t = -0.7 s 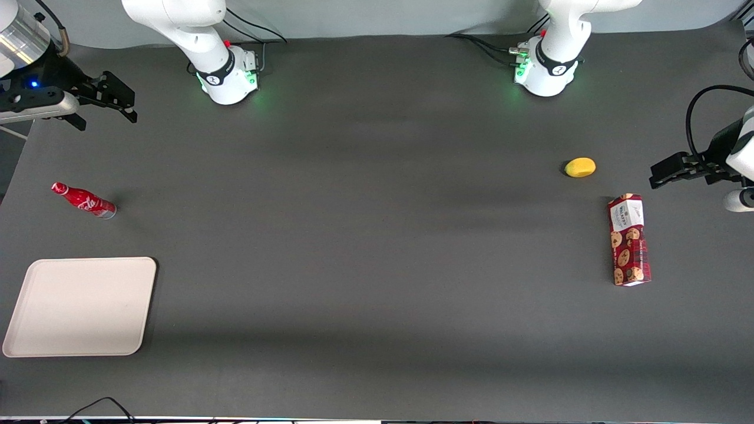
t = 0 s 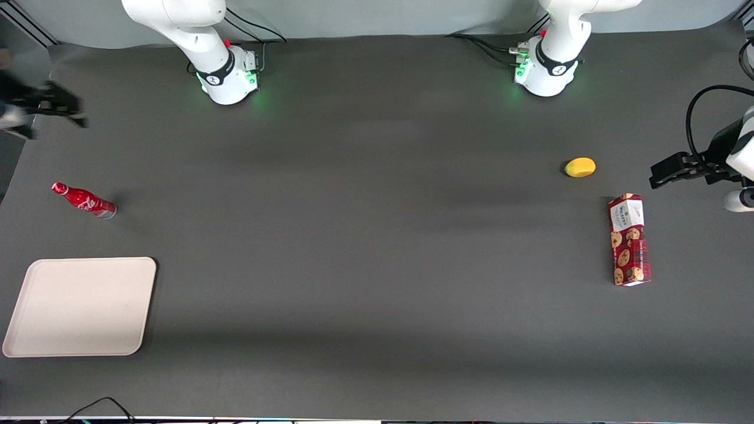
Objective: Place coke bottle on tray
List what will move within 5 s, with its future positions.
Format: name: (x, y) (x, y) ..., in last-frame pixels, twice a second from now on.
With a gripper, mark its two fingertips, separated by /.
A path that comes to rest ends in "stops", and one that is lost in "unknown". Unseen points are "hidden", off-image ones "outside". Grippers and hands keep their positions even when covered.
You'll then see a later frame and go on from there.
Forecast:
red coke bottle: (85, 201) (85, 201) (85, 201) (85, 201) (85, 201) (83, 202) (48, 216) (31, 241) (10, 255) (13, 269) (20, 284)
gripper: (38, 136)/(85, 125) outside/(22, 154) (28, 207)/(62, 189) (48, 204)/(79, 187) (61, 198)/(74, 191) (62, 198)/(72, 193) (20, 211)/(31, 204) (2, 238)/(13, 228) outside outside outside

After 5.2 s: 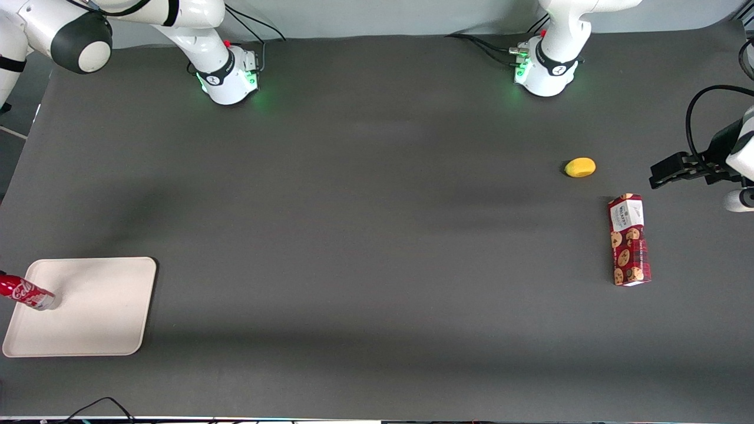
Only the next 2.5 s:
gripper: outside/(2, 275) outside/(13, 274) outside/(18, 263) outside outside/(20, 179) (61, 144)/(105, 125)

